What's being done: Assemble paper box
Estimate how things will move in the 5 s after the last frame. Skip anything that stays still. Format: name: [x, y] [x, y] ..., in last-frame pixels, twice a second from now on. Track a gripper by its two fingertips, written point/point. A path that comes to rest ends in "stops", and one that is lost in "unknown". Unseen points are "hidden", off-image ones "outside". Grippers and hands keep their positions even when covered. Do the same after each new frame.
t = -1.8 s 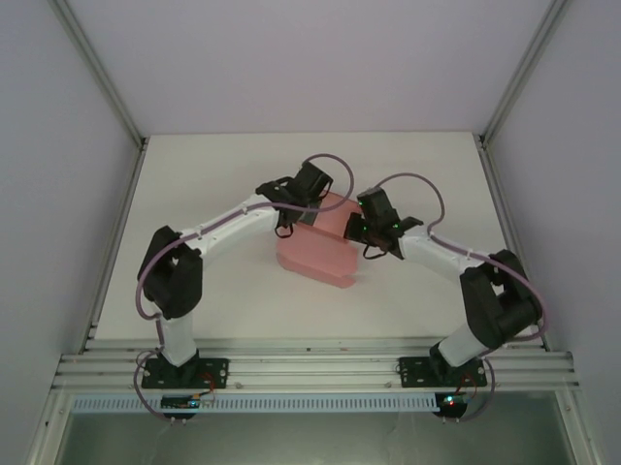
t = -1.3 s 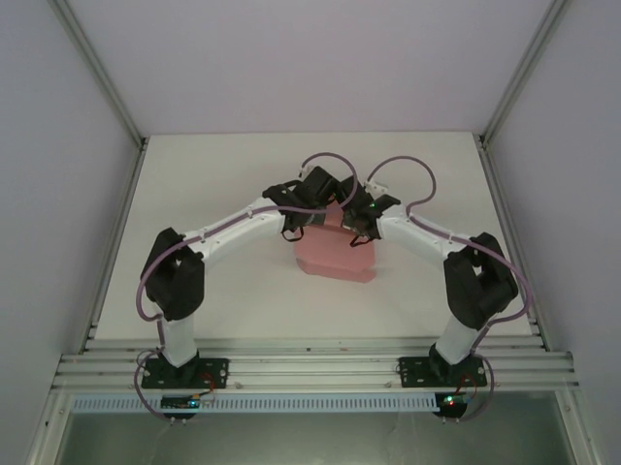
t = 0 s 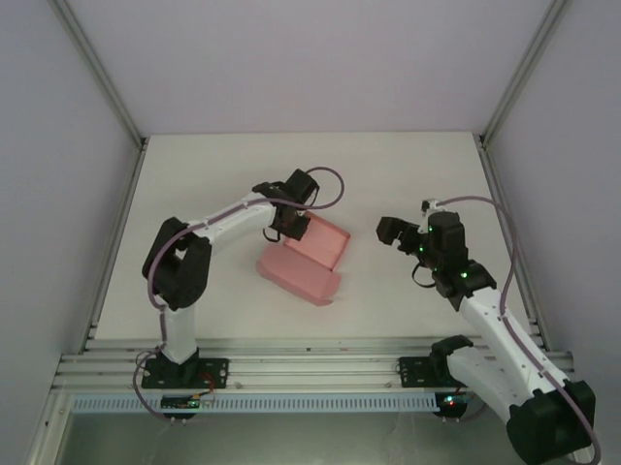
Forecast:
pink paper box: [305, 258] [301, 261] [297, 264] [297, 264] [297, 264] [297, 264] [295, 263] [298, 241] [314, 222] [319, 218] [319, 216]
robot's left gripper: [293, 224]/[295, 225] [293, 227]/[301, 232] [294, 226]/[306, 234] [275, 220]/[296, 231] [198, 245]/[233, 239] [189, 256]/[222, 243] [193, 255]/[226, 243] [192, 242]/[224, 228] [216, 222]/[244, 212] [266, 209]/[287, 209] [286, 204]/[288, 205]
robot's right gripper: [383, 219]/[413, 227] [392, 227]/[420, 237] [378, 231]/[406, 238] [316, 234]/[343, 219] [289, 220]/[310, 192] [289, 235]/[286, 212] [301, 230]/[300, 224] [316, 214]/[316, 211] [349, 230]/[351, 230] [349, 229]/[351, 229] [347, 235]/[349, 235]

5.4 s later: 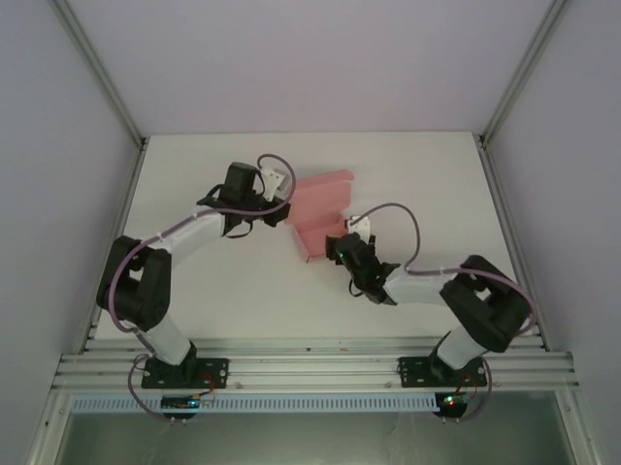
pink paper box: [319, 215] [320, 230] [320, 230] [320, 230] [321, 229] [322, 229] [324, 229] [326, 233] [326, 237] [321, 252] [319, 258]
robot's left gripper: [291, 205]/[291, 205] [293, 211]/[293, 211] [293, 212]/[293, 212] [292, 211]/[292, 211] [296, 203]/[296, 203] [300, 199]/[300, 199] [302, 215]/[305, 216] [306, 216]/[306, 216] [304, 229]/[308, 230] [284, 251]/[310, 258] [259, 259]/[286, 252]
robot's right gripper: [332, 234]/[357, 233] [349, 208]/[377, 194] [348, 219]/[364, 204] [352, 209]/[353, 208] [351, 206]/[352, 205] [349, 203]/[350, 203] [351, 216]/[352, 216] [353, 220]/[353, 220] [353, 227]/[354, 227] [350, 238]/[351, 238] [349, 244]/[350, 244]

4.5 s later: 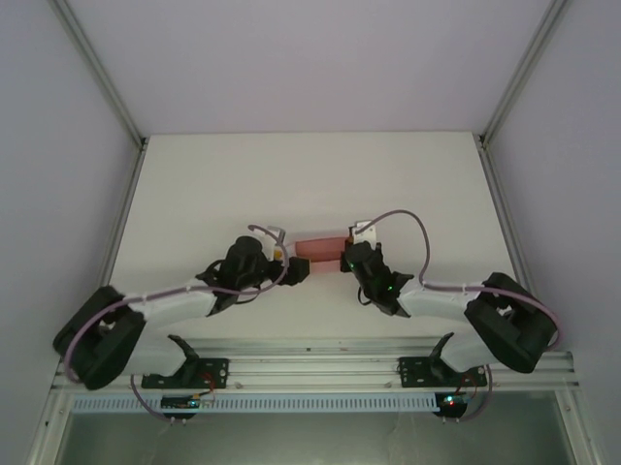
pink paper box: [321, 252] [319, 258] [317, 263] [316, 266] [318, 264] [321, 263] [324, 263] [327, 263] [327, 260] [325, 256] [324, 251]
robot's left gripper: [284, 251]/[310, 258] [259, 259]/[285, 252] [264, 256]/[283, 238] [284, 267]/[302, 250] [291, 266]/[305, 252] [294, 264]/[304, 251] [297, 262]/[306, 252] [299, 260]/[306, 253] [300, 250]/[303, 246] stops
robot's right gripper: [350, 238]/[351, 238] [349, 245]/[350, 244] [347, 251]/[348, 251] [343, 259]/[348, 257] [344, 270]/[361, 264] [348, 267]/[379, 258] [337, 240]/[359, 238] [340, 249]/[352, 249] [342, 241]/[360, 245] [337, 239]/[355, 250] [331, 242]/[337, 248]

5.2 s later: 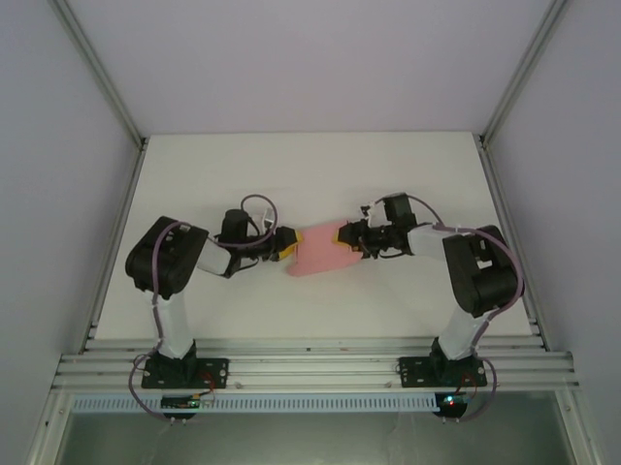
pink paper box: [323, 248] [331, 239] [338, 230] [343, 226] [342, 227] [338, 226] [337, 224] [332, 225] [324, 228] [318, 237] [314, 244]
robot's left gripper: [298, 243]/[303, 236] [271, 226]/[291, 216] [302, 208]/[323, 235] [332, 212]/[340, 249] [333, 211]/[336, 247] [328, 204]/[333, 237] [331, 215]/[333, 233] [327, 218]/[328, 231] [318, 223]/[318, 236] [313, 241]/[313, 252] [314, 239]/[314, 249]
robot's right gripper: [333, 239]/[339, 245] [341, 231]/[346, 238] [346, 217]/[350, 228] [350, 217]/[354, 229] [347, 217]/[350, 230] [343, 216]/[346, 229] [343, 216]/[346, 229] [343, 203]/[351, 236] [376, 204]/[393, 230] [380, 211]/[410, 214] [362, 221]/[388, 210]

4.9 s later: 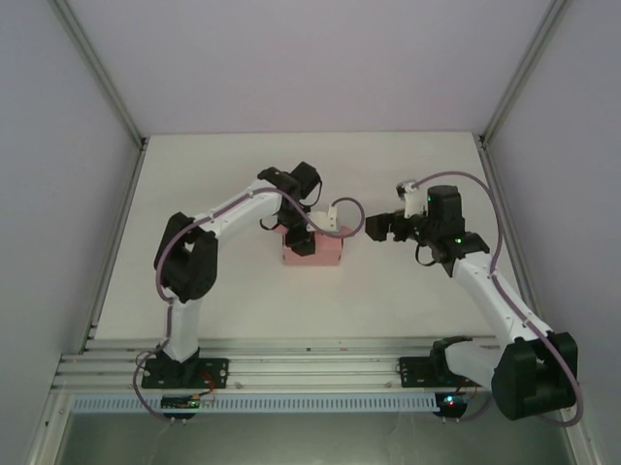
robot's left gripper: [313, 240]/[313, 250] [315, 239]/[315, 249] [315, 240]/[316, 250] [316, 240]/[316, 250] [315, 241]/[316, 250] [317, 242]/[318, 251] [319, 241]/[321, 251] [319, 241]/[322, 251] [321, 243]/[324, 252] [320, 241]/[324, 252] [321, 224]/[329, 247]
robot's right gripper: [366, 218]/[394, 210] [348, 228]/[369, 212] [343, 235]/[355, 223] [341, 237]/[351, 226] [344, 230]/[344, 230] [342, 229]/[343, 229] [344, 230]/[344, 230] [343, 230]/[344, 230] [346, 232]/[346, 232] [346, 235]/[346, 235] [337, 236]/[337, 235]

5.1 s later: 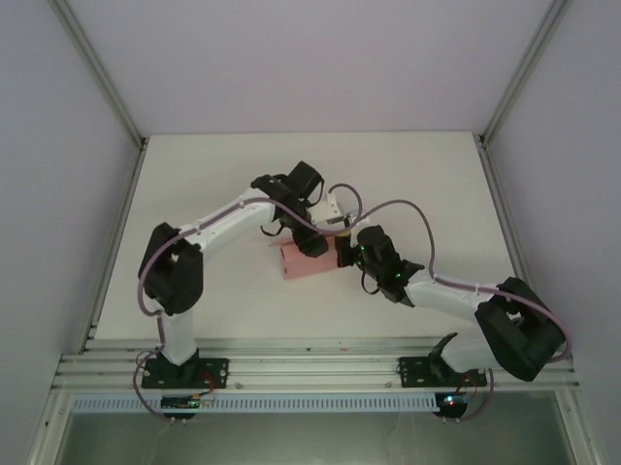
robot's left gripper: [315, 223]/[325, 247] [271, 228]/[288, 245] [271, 239]/[279, 246] [280, 244]/[280, 245] [284, 245]/[284, 245] [286, 245]/[286, 245] [290, 254]/[290, 254] [290, 254]/[290, 254] [291, 254]/[291, 254] [286, 260]/[292, 261] [264, 244]/[290, 241]
robot's right gripper: [336, 236]/[336, 236] [332, 239]/[333, 239] [333, 241]/[333, 241] [336, 245]/[336, 245] [339, 250]/[340, 249] [340, 251]/[341, 251] [341, 255]/[345, 254] [334, 260]/[364, 249] [338, 228]/[366, 227] [339, 232]/[355, 235] [341, 233]/[352, 236]

